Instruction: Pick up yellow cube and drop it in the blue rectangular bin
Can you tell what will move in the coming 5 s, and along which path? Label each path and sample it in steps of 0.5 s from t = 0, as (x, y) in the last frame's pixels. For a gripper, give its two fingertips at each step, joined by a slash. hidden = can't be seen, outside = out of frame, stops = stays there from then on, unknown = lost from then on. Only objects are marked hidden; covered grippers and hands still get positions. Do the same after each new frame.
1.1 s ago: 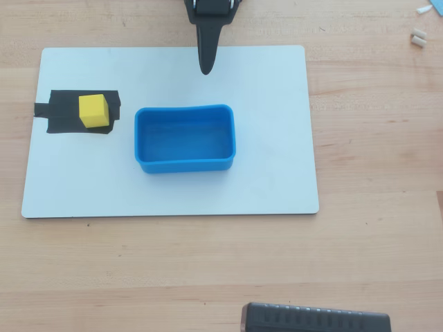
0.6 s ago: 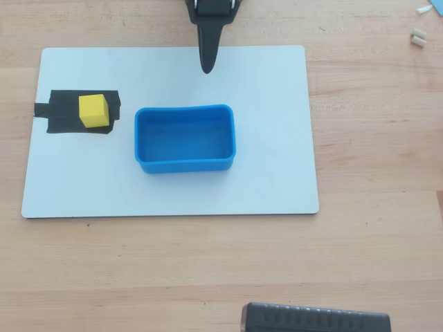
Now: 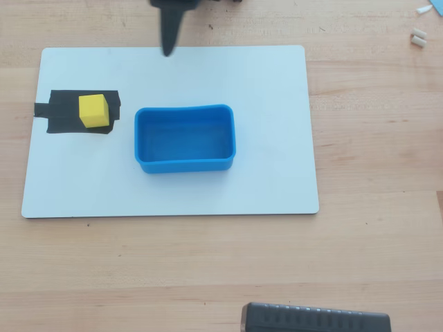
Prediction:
yellow cube: (94, 111) (94, 111) (94, 111) (94, 111) (94, 111) (95, 107) (106, 95) (152, 88) (182, 114) (188, 136) (188, 144)
gripper: (166, 54)/(166, 54) (93, 60)/(93, 60) (92, 82)/(92, 82) (87, 87)/(87, 120) (93, 97)/(93, 131) (94, 101)/(94, 121) (107, 88)/(103, 109) (151, 78)/(149, 100) (184, 112)/(185, 132) (194, 104)/(197, 127) (201, 71)/(201, 71)

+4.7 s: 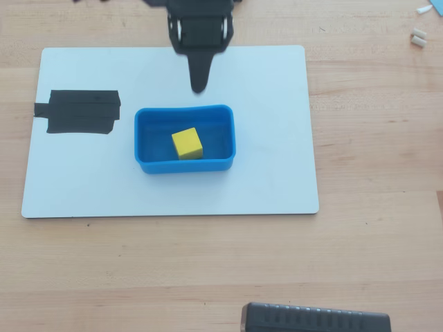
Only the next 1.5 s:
gripper: (198, 84)/(199, 91) (209, 74)/(209, 74) (212, 80)/(212, 80) (212, 79)/(212, 79)

